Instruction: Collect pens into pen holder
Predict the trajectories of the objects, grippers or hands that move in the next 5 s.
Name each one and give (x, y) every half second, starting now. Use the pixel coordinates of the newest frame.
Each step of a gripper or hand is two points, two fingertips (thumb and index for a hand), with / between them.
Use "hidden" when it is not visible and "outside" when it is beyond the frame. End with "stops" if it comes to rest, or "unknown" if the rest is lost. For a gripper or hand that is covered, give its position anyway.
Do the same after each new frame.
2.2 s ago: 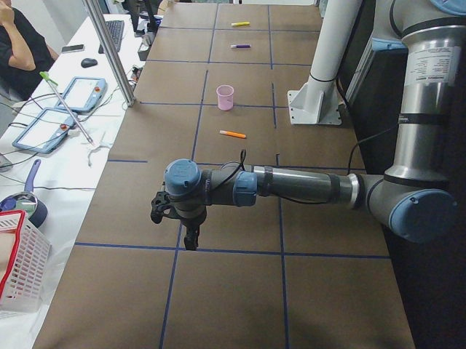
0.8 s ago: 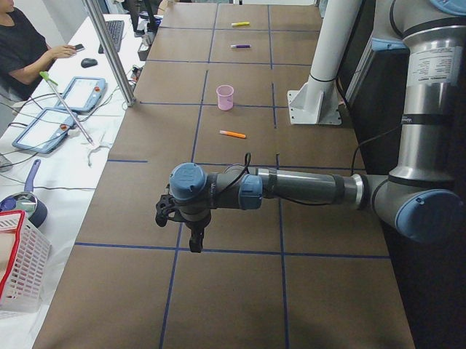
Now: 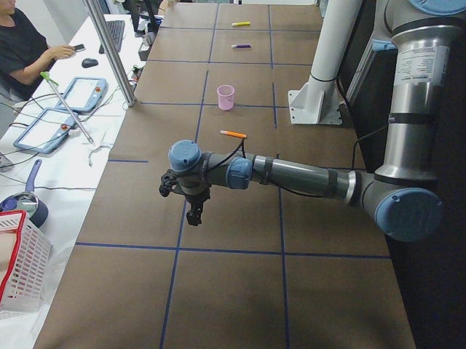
green pen: hidden hidden (224, 180) (224, 180) (224, 180) (224, 180) (224, 180) (224, 180) (224, 180) (223, 173) (217, 147)
person's hand: (74, 52)/(75, 48) (71, 51)/(74, 51) (68, 49)/(72, 51) stops
robot's left gripper: (199, 222)/(207, 199) (200, 193)/(211, 175) (208, 186)/(219, 170) (211, 178)/(223, 164) (211, 182)/(222, 170) (212, 183)/(221, 172) (216, 182)/(224, 172) (219, 183)/(225, 174) (220, 184)/(225, 176) (221, 183)/(224, 178) (219, 170)/(221, 168)

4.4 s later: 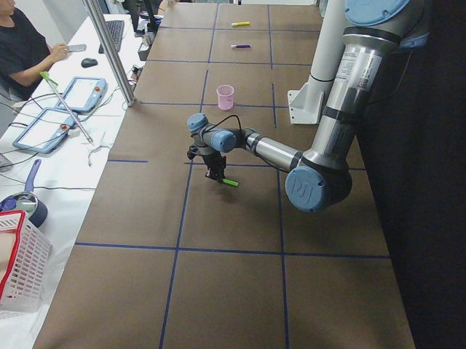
green pen: (224, 180) (219, 155) (213, 129) (209, 105) (210, 87) (214, 84) (219, 89) (224, 95) (225, 96) (225, 97) hidden
robot's left gripper: (221, 183)/(224, 178) (220, 177)/(222, 174) (212, 142)/(214, 140) (206, 104)/(207, 102) (209, 88)/(210, 86) (212, 77)/(213, 75) (217, 80)/(219, 78) (217, 81)/(222, 73) (207, 86)/(212, 74) (196, 104)/(200, 90) (195, 110)/(199, 96)
robot's right gripper: (240, 7)/(239, 1) (240, 6)/(239, 1) (240, 6)/(239, 1) (240, 6)/(239, 1) (239, 6)/(238, 1) (239, 6)/(238, 1) (239, 6)/(238, 1) (239, 6)/(237, 1) (236, 8)/(234, 3) (234, 14)/(233, 9) (238, 19)/(237, 14)

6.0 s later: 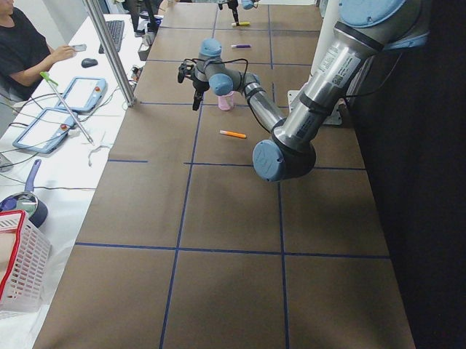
yellow pen: (240, 24) (240, 23) (239, 23) (236, 24) (229, 28) (221, 33) (216, 36) hidden hidden hidden hidden
robot's right gripper: (239, 27)/(238, 22) (239, 27)/(239, 24) (240, 27)/(240, 25) (236, 24)/(236, 23) (228, 17)/(228, 16) (218, 22)/(217, 21) (213, 44)/(213, 43) (217, 63)/(217, 62) (216, 73)/(216, 72) (219, 79)/(218, 77) (220, 83)/(219, 80)

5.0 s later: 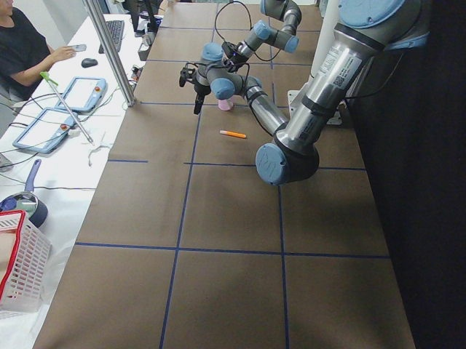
orange pen: (233, 134) (233, 134) (233, 134) (233, 134) (233, 134) (233, 134) (233, 134) (233, 134) (233, 134) (230, 129) (223, 110)
robot's left gripper: (196, 114)/(200, 100) (197, 114)/(200, 100) (208, 118)/(209, 103) (226, 128)/(228, 115) (229, 136)/(235, 124) (229, 135)/(234, 126) (228, 136)/(232, 128) (228, 137)/(232, 131) (228, 137)/(231, 133) (229, 136)/(231, 134) (223, 115)/(224, 113)
robot's right gripper: (220, 83)/(219, 81) (222, 85)/(219, 78) (221, 77)/(217, 71) (216, 62)/(213, 58) (214, 53)/(213, 50) (216, 51)/(214, 48) stops

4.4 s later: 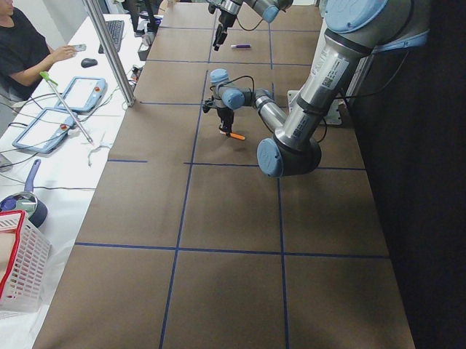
orange pen: (232, 135) (225, 115) (218, 96) (214, 82) (215, 81) (221, 90) (225, 96) stops
robot's left gripper: (230, 136)/(231, 134) (226, 124)/(227, 122) (215, 94)/(216, 91) (211, 82)/(212, 79) (213, 82)/(213, 79) (215, 85)/(215, 82) (216, 86)/(218, 74) (209, 83)/(211, 68) (199, 95)/(200, 80) (199, 106)/(199, 92) (199, 108)/(199, 93)
robot's right gripper: (216, 51)/(215, 48) (215, 50)/(214, 47) (214, 47)/(213, 44) (214, 47)/(213, 43) (215, 47)/(214, 43) (215, 47)/(215, 44) (216, 46)/(216, 42) (217, 44)/(217, 39) (223, 41)/(224, 35) (230, 40)/(230, 35) (232, 42)/(232, 37)

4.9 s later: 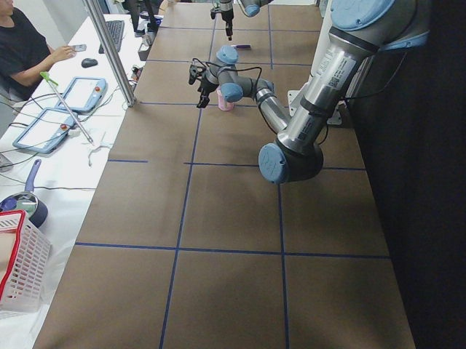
purple pen: (241, 47) (241, 47) (241, 46) (241, 46) (240, 45) (236, 44) (226, 47) (218, 53) (219, 61) (220, 65) hidden
robot's right gripper: (231, 41)/(232, 37) (233, 44)/(234, 39) (237, 49)/(238, 45) (240, 49)/(240, 47) (241, 48)/(241, 47) (236, 46)/(236, 45) (222, 49)/(222, 48) (217, 58)/(217, 57) (218, 66)/(218, 65) (217, 73)/(217, 72) (220, 79)/(220, 78)

